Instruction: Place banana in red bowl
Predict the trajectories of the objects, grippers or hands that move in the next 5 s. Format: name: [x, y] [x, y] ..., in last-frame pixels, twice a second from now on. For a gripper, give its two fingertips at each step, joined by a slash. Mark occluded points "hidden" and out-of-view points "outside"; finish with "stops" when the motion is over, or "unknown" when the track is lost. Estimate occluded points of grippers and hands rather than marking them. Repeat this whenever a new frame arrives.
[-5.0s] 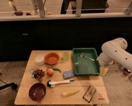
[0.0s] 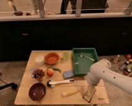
robot's right gripper: [90, 95]/[86, 79] [87, 97]/[82, 81] [86, 99]/[82, 83] [85, 100]/[81, 84] [85, 100]/[81, 84] [83, 100]/[79, 84] [80, 101]/[76, 85] [76, 103]/[71, 87] [75, 103]/[70, 88] [74, 99]/[71, 91] [73, 96]/[72, 93]

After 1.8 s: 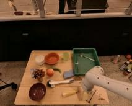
yellow banana: [70, 93] [70, 93] [70, 93] [70, 94] [70, 94] [70, 94] [70, 94] [69, 92] [67, 90] [66, 87] [64, 84]
robot's right gripper: [84, 100]/[80, 84] [84, 100]/[80, 85] [83, 100]/[78, 85] [77, 103]/[73, 87] [75, 103]/[70, 87] [74, 100]/[71, 89] [74, 97]/[72, 92] [73, 95]/[73, 92] [73, 94]/[72, 91] [72, 91]/[72, 89] [71, 88]/[70, 86]

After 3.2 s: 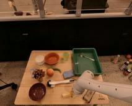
yellow banana: [70, 94] [68, 91] [67, 89] [65, 86] [64, 83] [62, 81] [60, 78] [59, 75] [57, 73] [56, 70] [54, 67]
robot's right gripper: [73, 96]/[72, 93] [73, 94]/[72, 92] [72, 93]/[72, 90] [71, 90]/[70, 88] [71, 88]/[70, 85] [68, 83]/[68, 82] [66, 79]/[65, 78] [64, 76]/[64, 74] [60, 72]/[60, 71] [59, 70]/[58, 69] [57, 68]/[57, 67]

